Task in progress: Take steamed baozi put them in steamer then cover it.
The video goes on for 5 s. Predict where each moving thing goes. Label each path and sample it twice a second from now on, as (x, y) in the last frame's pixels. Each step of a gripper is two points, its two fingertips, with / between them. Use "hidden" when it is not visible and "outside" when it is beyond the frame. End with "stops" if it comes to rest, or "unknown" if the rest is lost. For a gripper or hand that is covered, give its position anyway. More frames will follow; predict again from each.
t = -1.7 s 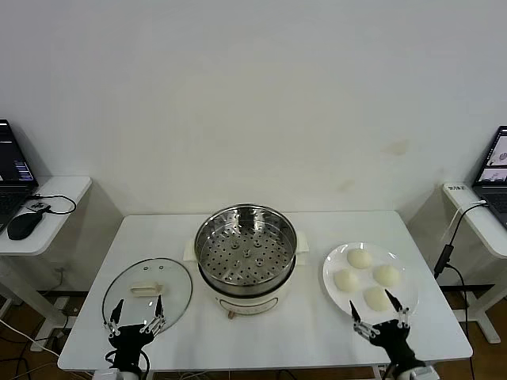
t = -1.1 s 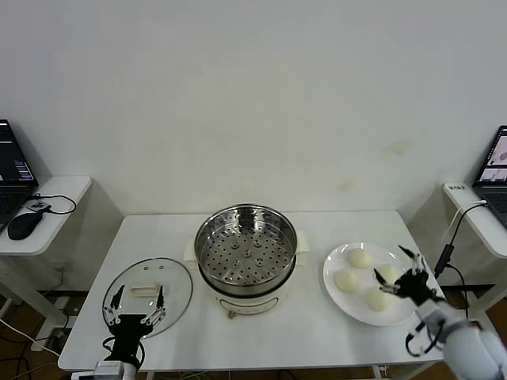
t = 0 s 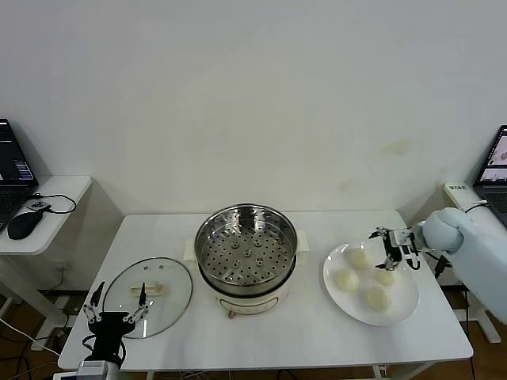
white baozi: (360, 258) (360, 258) (360, 258) (358, 252) (355, 237) (333, 216) (282, 203) (249, 212) (247, 218) (245, 224) (243, 227)
robot's left gripper: (102, 264)/(143, 265) (95, 261)/(136, 262) (93, 258)/(135, 260) (93, 257)/(135, 258) (98, 255)/(139, 256) (98, 253)/(138, 254) (88, 255)/(130, 255) (80, 255)/(123, 253) (78, 254)/(121, 252) (78, 253)/(121, 251) (81, 250)/(123, 249)
robot's right gripper: (366, 233)/(374, 260) (359, 236)/(367, 261) (360, 240)/(367, 260) (360, 241)/(366, 259) (357, 220)/(364, 240) (315, 185)/(324, 205) (253, 189)/(267, 206) (239, 212)/(257, 225) (235, 218)/(254, 228) (232, 212)/(257, 223) (252, 190)/(273, 211)

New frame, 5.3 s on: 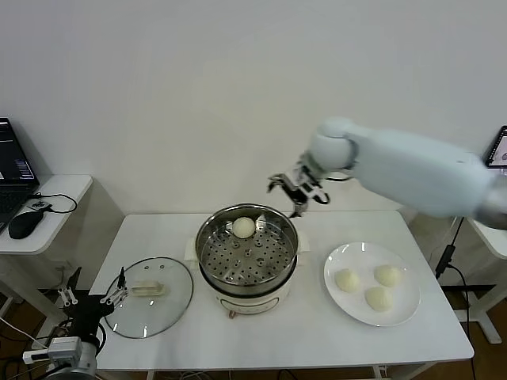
white baozi: (346, 279) (346, 279) (346, 279) (346, 279) (346, 279) (349, 274) (345, 240) (298, 215) (245, 228) (220, 245) (219, 246)
robot's left gripper: (81, 248)/(124, 249) (88, 249)/(130, 251) (86, 252)/(128, 255) (81, 254)/(123, 256) (81, 254)/(123, 256) (79, 253)/(121, 255) (81, 250)/(123, 253) (76, 247)/(119, 250) (68, 246)/(112, 248) stops
robot's right gripper: (299, 192)/(316, 219) (356, 231)/(369, 262) (363, 252)/(374, 281) (347, 257)/(357, 285) (344, 262)/(352, 284) (348, 254)/(355, 274) (337, 212)/(344, 233) (278, 195)/(284, 217) (231, 219)/(236, 239) (216, 230)/(220, 250) (217, 225)/(223, 252)

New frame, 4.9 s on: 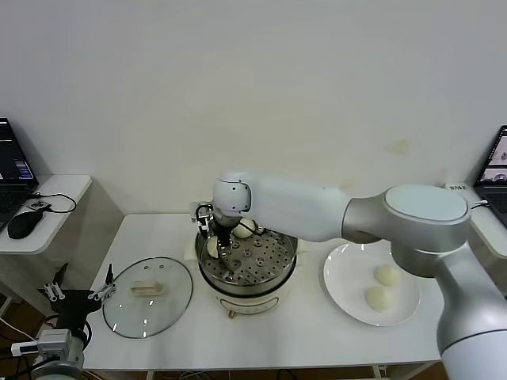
white baozi: (378, 298) (378, 298) (378, 298) (378, 298) (378, 298) (378, 298) (378, 297) (379, 279) (340, 227) (273, 226) (247, 253)
robot's left gripper: (67, 244)/(112, 245) (72, 242)/(116, 244) (79, 244)/(122, 247) (81, 249)/(124, 252) (82, 254)/(124, 257) (82, 255)/(124, 257) (82, 253)/(124, 256) (81, 250)/(123, 253) (79, 247)/(122, 250) (66, 246)/(111, 247) (60, 249)/(105, 248)
robot's right gripper: (216, 228)/(221, 252) (246, 208)/(256, 236) (328, 215)/(343, 244) (371, 247)/(386, 277) (380, 269)/(393, 299) (378, 276)/(389, 304) (376, 280)/(384, 300) (374, 260)/(381, 278) (326, 200)/(333, 218) (252, 216)/(264, 233) (236, 249)/(253, 260)

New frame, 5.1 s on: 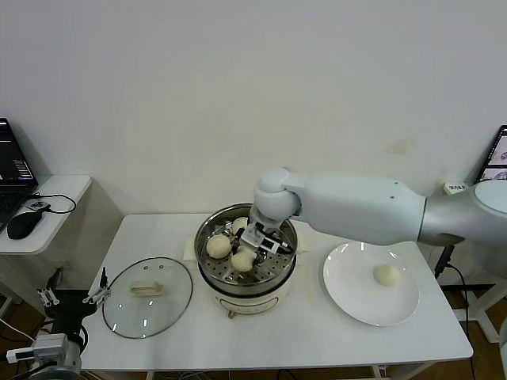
white baozi: (387, 275) (387, 275) (387, 275) (387, 275) (387, 275) (387, 275) (387, 275) (388, 269) (389, 260) (353, 228) (306, 214)
robot's left gripper: (59, 249)/(105, 249) (59, 249)/(105, 248) (60, 243)/(106, 243) (72, 237)/(116, 239) (79, 238)/(123, 241) (74, 241)/(118, 244) (74, 243)/(118, 246) (74, 244)/(117, 247) (75, 243)/(118, 246) (75, 240)/(119, 243) (71, 240)/(115, 242)
robot's right gripper: (235, 253)/(253, 263) (233, 255)/(259, 267) (251, 219)/(276, 240) (332, 211)/(346, 240) (379, 241)/(390, 271) (389, 249)/(399, 277) (385, 252)/(393, 278) (386, 256)/(391, 275) (389, 244)/(394, 262) (346, 201)/(350, 220) (277, 196)/(280, 217)

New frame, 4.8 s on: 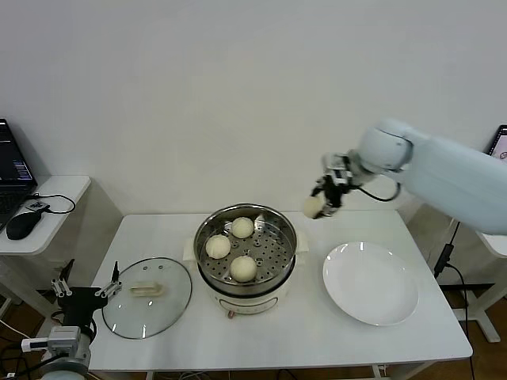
white baozi: (314, 207) (293, 224) (271, 242) stops
robot's left gripper: (73, 240)/(117, 243) (68, 240)/(113, 242) (70, 240)/(114, 242) (71, 240)/(115, 242) (71, 239)/(116, 241) (77, 242)/(120, 245) (90, 245)/(130, 251) (112, 244)/(137, 261) (128, 256)/(139, 276) (134, 258)/(140, 279) (137, 250)/(144, 270)
robot's right gripper: (301, 190)/(305, 210) (266, 214)/(268, 234) (264, 229)/(266, 248) (268, 229)/(269, 249) (271, 213)/(271, 241) (283, 201)/(274, 230) (315, 190)/(291, 213) (398, 231)/(365, 239) (436, 261)/(400, 262) (442, 276)/(406, 276) (442, 284)/(405, 284)

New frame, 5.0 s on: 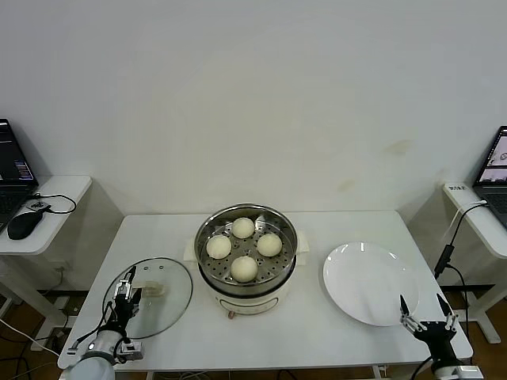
glass lid with cream handle: (147, 298) (147, 298) (147, 293) (136, 288) (122, 279) (110, 254) (160, 239) (200, 234) (227, 234) (243, 240) (246, 243)
robot's left gripper: (137, 250)/(144, 270) (141, 242)/(148, 262) (144, 248)/(147, 257) (143, 252)/(143, 253) (120, 237)/(121, 239) (104, 204)/(105, 206) (161, 194)/(162, 196) (197, 189)/(198, 191) (224, 189)/(225, 191) (243, 194)/(243, 196) (246, 199)/(246, 201)
robot's right gripper: (442, 284)/(405, 284) (439, 289)/(403, 289) (435, 291)/(399, 291) (434, 291)/(399, 292) (428, 290)/(393, 292) (418, 290)/(383, 293) (403, 288)/(368, 292) (390, 288)/(356, 293) (384, 290)/(352, 297) (379, 293)/(348, 300) (375, 294)/(344, 302)

